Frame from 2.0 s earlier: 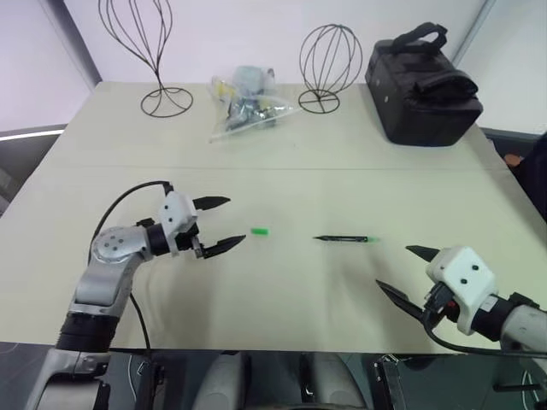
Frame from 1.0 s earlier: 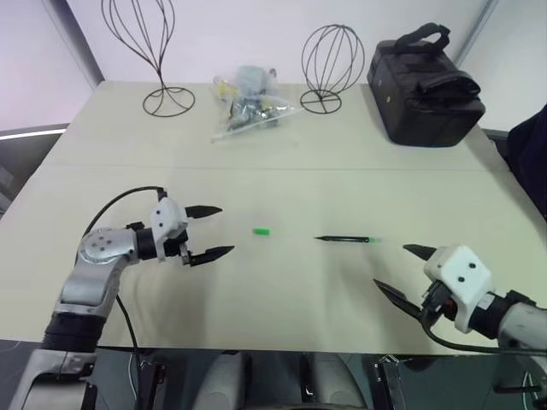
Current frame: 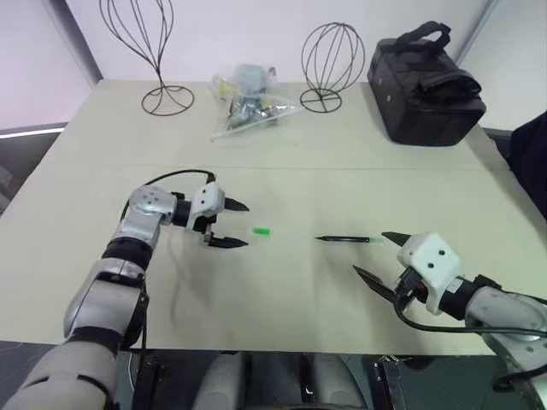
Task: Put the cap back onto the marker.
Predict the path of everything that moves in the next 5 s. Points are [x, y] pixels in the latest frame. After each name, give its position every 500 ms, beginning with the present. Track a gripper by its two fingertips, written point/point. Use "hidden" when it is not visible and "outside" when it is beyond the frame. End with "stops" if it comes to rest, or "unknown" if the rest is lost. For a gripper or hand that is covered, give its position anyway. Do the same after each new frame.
black marker: [347, 238] [347, 238] [347, 238] [347, 238] [347, 238] [347, 238] [347, 238] [347, 238] [346, 234] [343, 231] [340, 227]
left gripper: [250, 210]/[249, 244] [259, 216]/[258, 249] [264, 217]/[263, 249] [266, 222]/[265, 241] [268, 227]/[267, 234] [265, 220]/[264, 227] [258, 225]/[257, 233] [258, 224]/[258, 232] [258, 223]/[258, 231] [262, 221]/[262, 229] [268, 219]/[268, 227]
right gripper: [381, 233]/[353, 266] [386, 237]/[355, 267] [390, 237]/[358, 267] [390, 232]/[359, 265] [390, 228]/[361, 262] [372, 225]/[357, 260] [354, 225]/[347, 260] [354, 222]/[349, 256] [353, 230]/[350, 242] [351, 230]/[349, 236] [349, 225]/[348, 231]

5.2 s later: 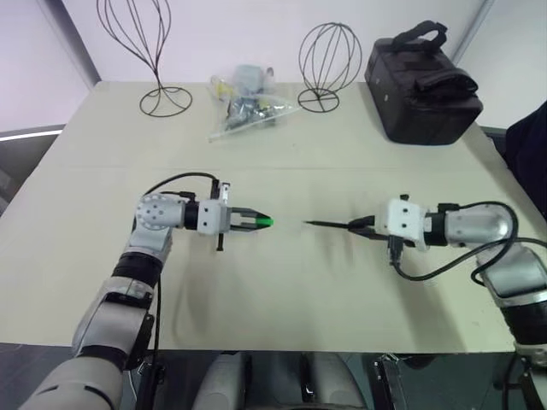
green marker cap: [264, 221] [273, 218] [279, 212] [283, 209] [285, 208] [283, 208] [283, 207] [283, 210] [283, 212] [287, 212] [290, 213]
black marker: [339, 225] [336, 215] [333, 213] [331, 213] stops
left gripper: [271, 218]/[270, 225] [280, 214]/[279, 222] [285, 209]/[284, 217] [289, 205]/[288, 213] [291, 204]/[290, 212] [289, 204]/[288, 212] [289, 203]/[289, 211] [289, 205]/[289, 214] [290, 208]/[289, 216] [293, 208]/[292, 216] [296, 209]/[295, 216]
right gripper: [348, 224]/[347, 230] [345, 213]/[344, 220] [343, 209]/[342, 218] [340, 210]/[339, 218] stops

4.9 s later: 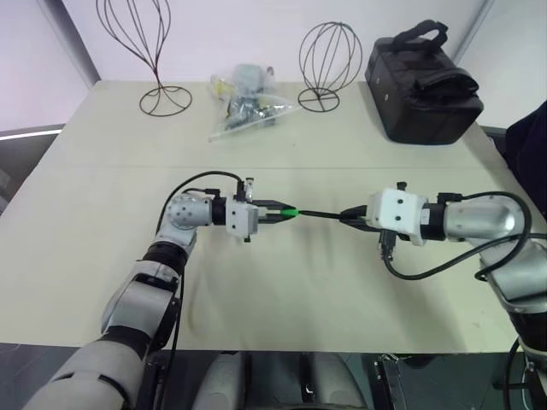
green marker cap: [290, 213] [291, 214] [288, 213] [285, 215] [283, 218] [277, 219] [279, 220] [294, 217] [335, 200] [388, 200] [403, 214]
black marker: [330, 215] [327, 217] [323, 215] [319, 218] [316, 220] [310, 220] [311, 221] [326, 221] [360, 214] [397, 225] [411, 238]
left gripper: [296, 208]/[295, 216] [297, 209]/[297, 217] [295, 209]/[293, 217] [292, 211]/[291, 219] [289, 214]/[289, 222] [299, 214]/[296, 232] [301, 206]/[297, 241] [286, 193]/[284, 235] [262, 184]/[270, 222] [242, 197]/[264, 223] [237, 205]/[262, 227]
right gripper: [340, 213]/[338, 220] [338, 214]/[337, 221] [334, 212]/[332, 220] [330, 214]/[328, 223] [326, 217]/[325, 225] [320, 217]/[319, 225] [321, 218]/[320, 226] [336, 218]/[335, 226] [369, 217]/[365, 223] [404, 232]/[397, 235] [417, 246]/[410, 248]

